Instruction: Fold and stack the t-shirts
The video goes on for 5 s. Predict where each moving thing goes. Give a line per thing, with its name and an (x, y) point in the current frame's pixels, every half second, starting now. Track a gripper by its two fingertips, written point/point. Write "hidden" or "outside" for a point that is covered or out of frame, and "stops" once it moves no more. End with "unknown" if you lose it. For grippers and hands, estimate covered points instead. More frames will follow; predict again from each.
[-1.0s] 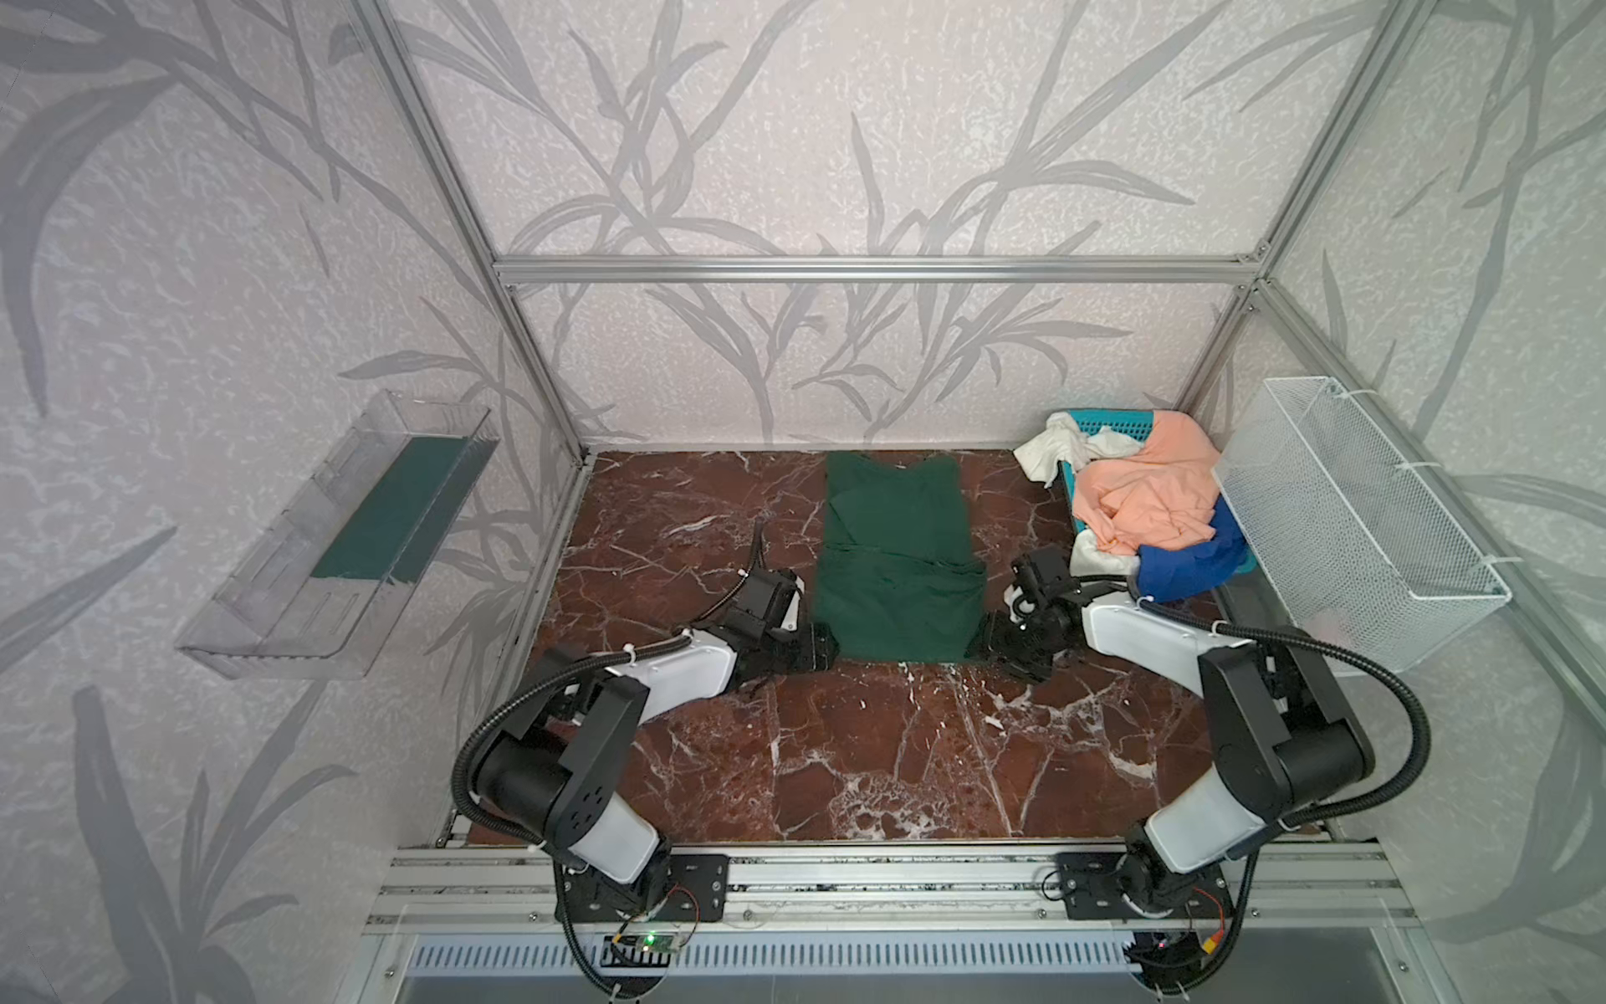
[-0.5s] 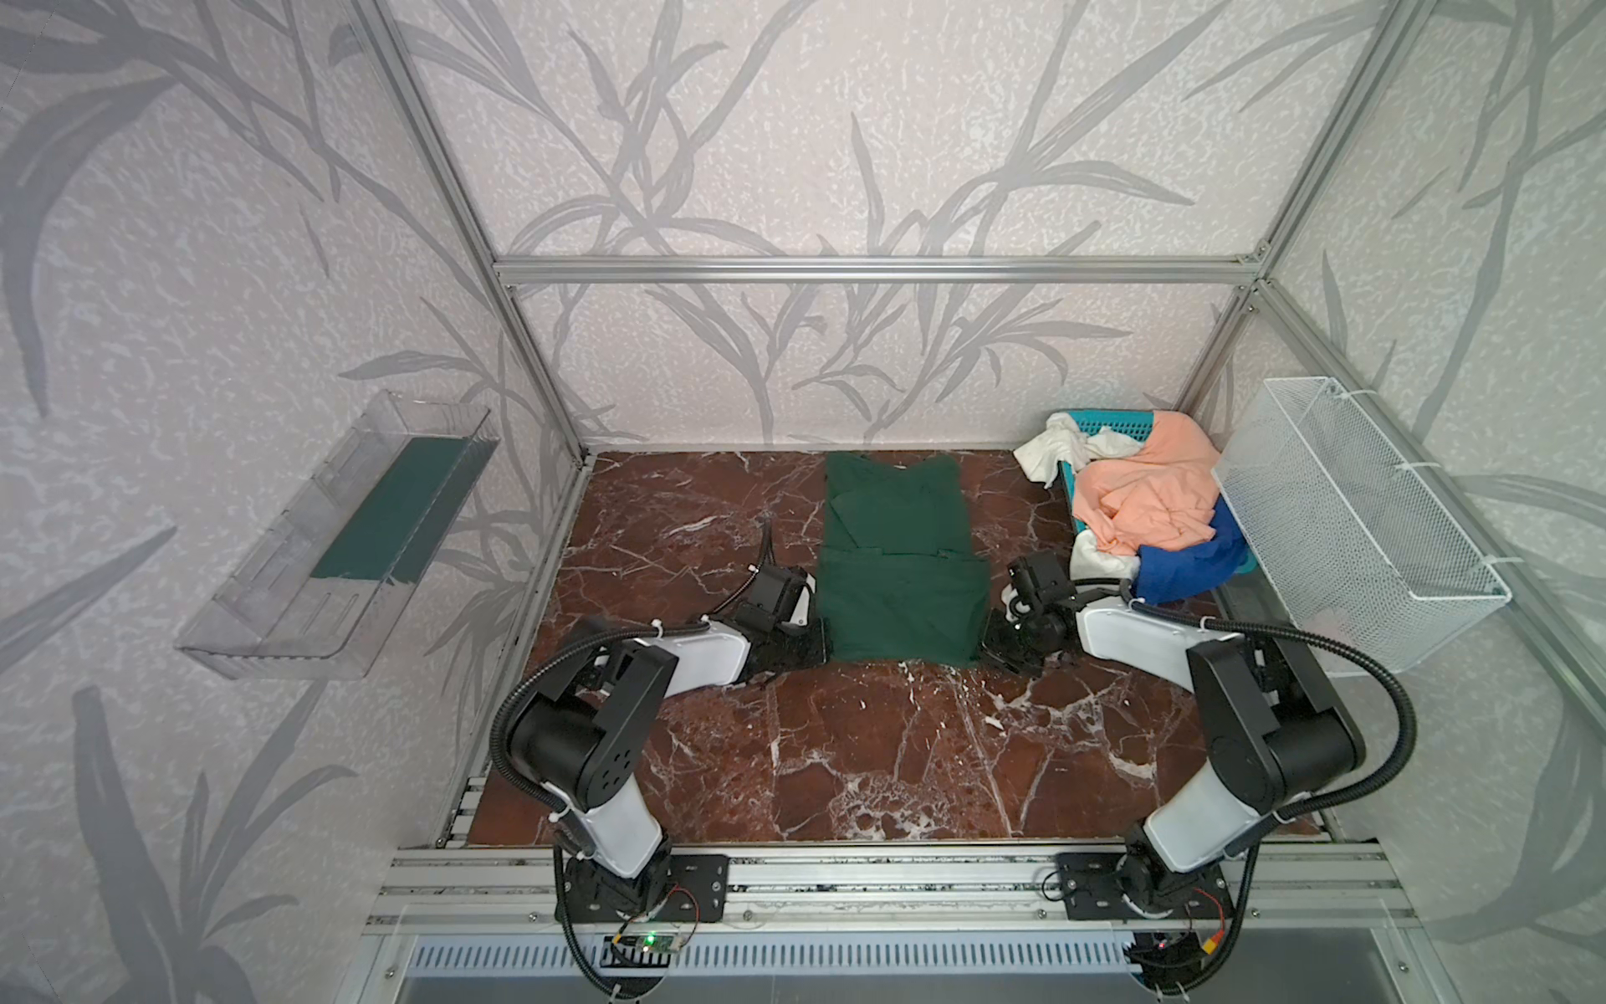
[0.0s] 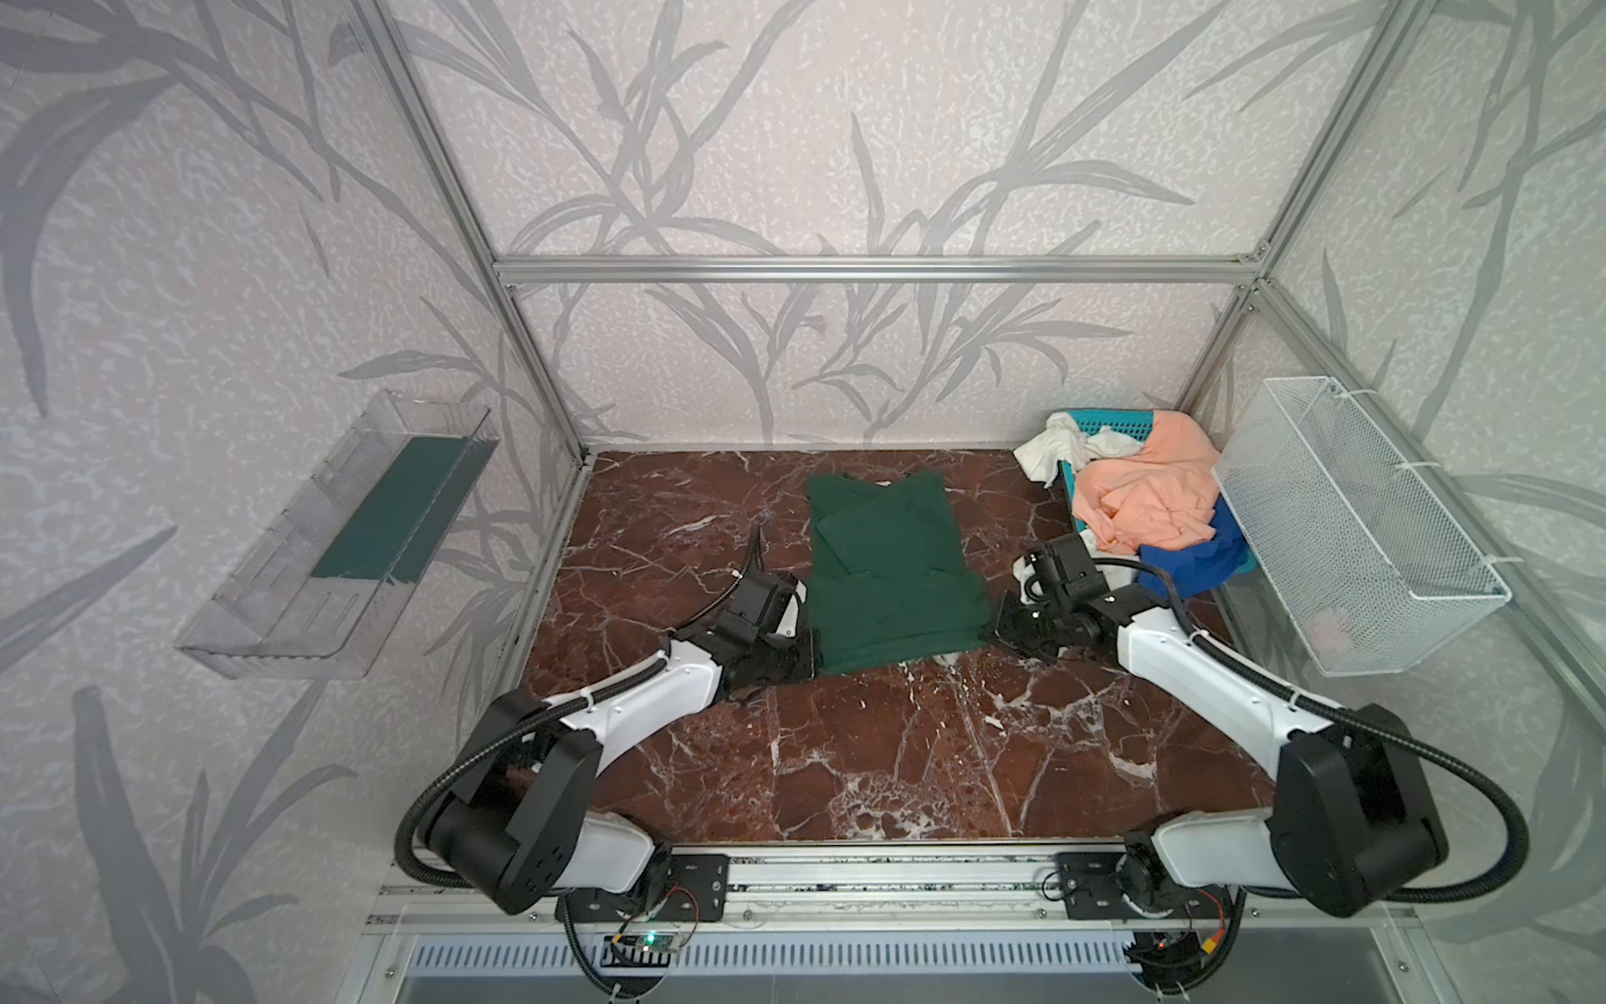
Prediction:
dark green t-shirt: (893, 575) (887, 607) (881, 640) (889, 640) (891, 640) (889, 634) (885, 625) (883, 620) (880, 616) (864, 594) (838, 570)
left gripper: (818, 668)/(818, 658) (799, 683)/(798, 673) (780, 698)/(778, 688) (801, 659)/(801, 649) (807, 630)/(807, 620) (816, 599)/(816, 589) (821, 576)/(821, 552) (817, 592)/(817, 559) (816, 623)/(814, 595) (807, 586)/(806, 568) (790, 547)/(790, 537)
right gripper: (989, 635)/(989, 625) (991, 659)/(991, 648) (994, 683)/(994, 670) (1000, 653)/(1000, 643) (995, 621)/(995, 611) (980, 585)/(980, 575) (963, 556)/(970, 533) (957, 567)/(968, 534) (962, 612)/(975, 579) (969, 623)/(984, 589) (974, 635)/(991, 602)

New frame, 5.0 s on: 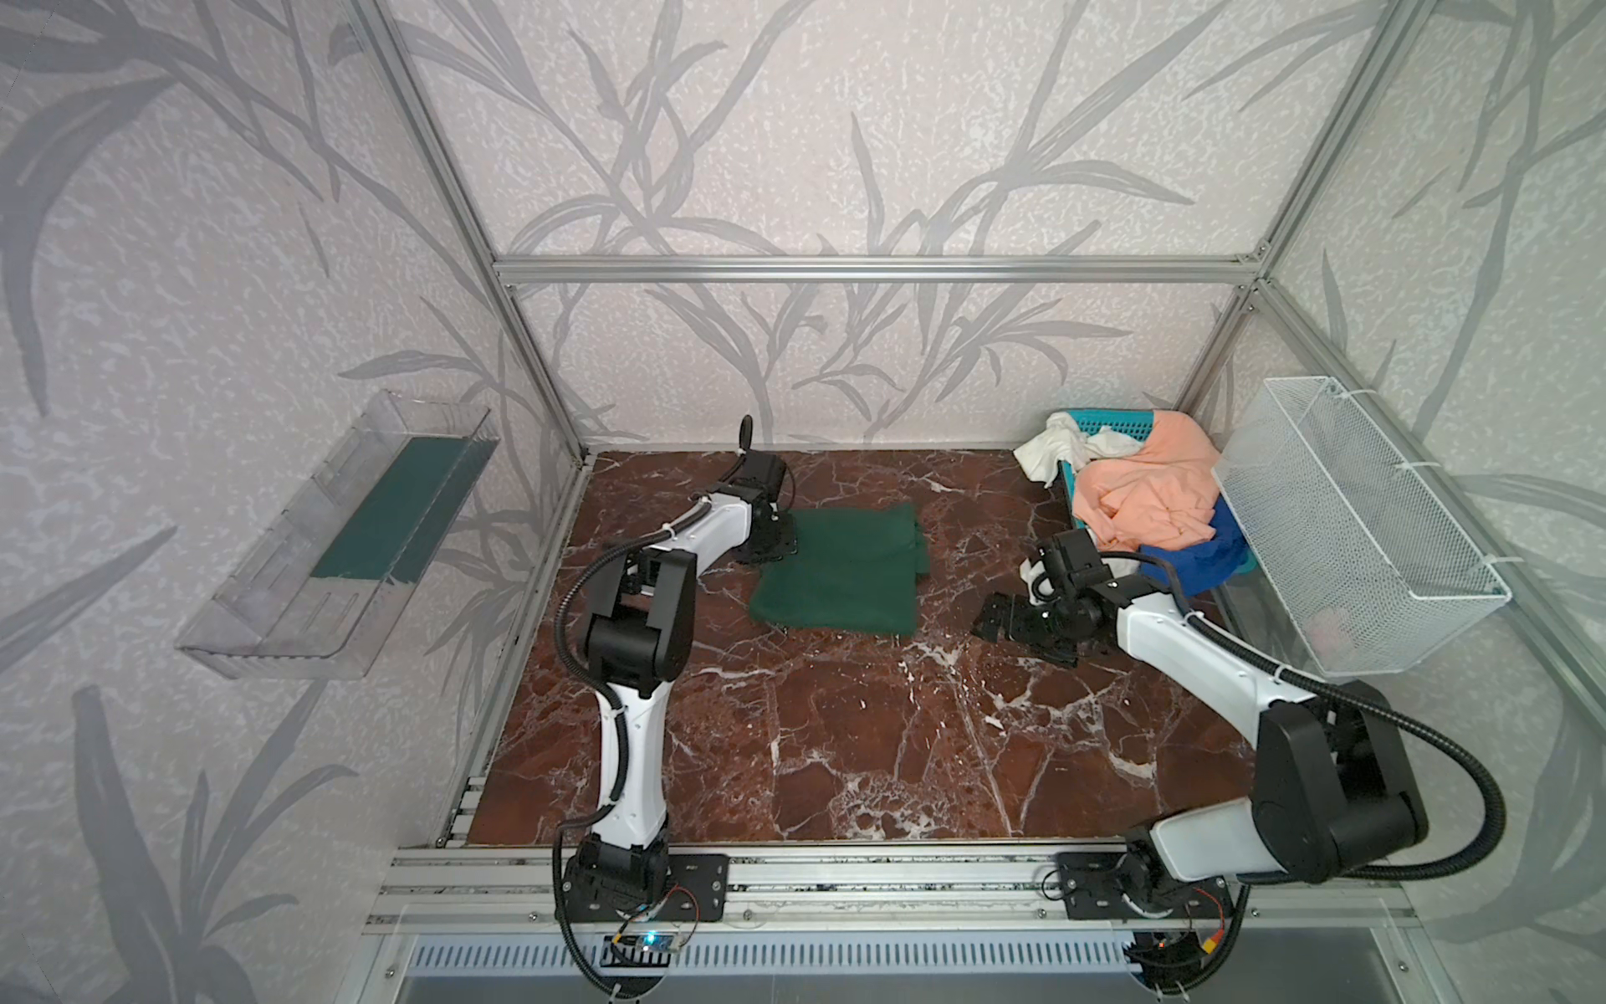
dark green t-shirt: (838, 570) (780, 533) (716, 515) (673, 501) stops
left gripper: (790, 547)/(790, 537) (738, 506)/(738, 496) (676, 489)/(676, 479) (628, 491)/(631, 479) (622, 502)/(633, 479) (620, 513)/(633, 485) (650, 527)/(666, 509) (615, 588)/(695, 571) (611, 610)/(704, 595) stops
right gripper: (974, 635)/(991, 602) (988, 646)/(1005, 614) (1009, 663)/(1024, 633) (1009, 656)/(1024, 629) (1005, 653)/(1022, 623) (1004, 651)/(1021, 622) (1018, 648)/(1031, 620) (1051, 656)/(1078, 626) (1045, 640)/(1113, 625) (1039, 605)/(1119, 593) (1033, 600)/(1116, 588)

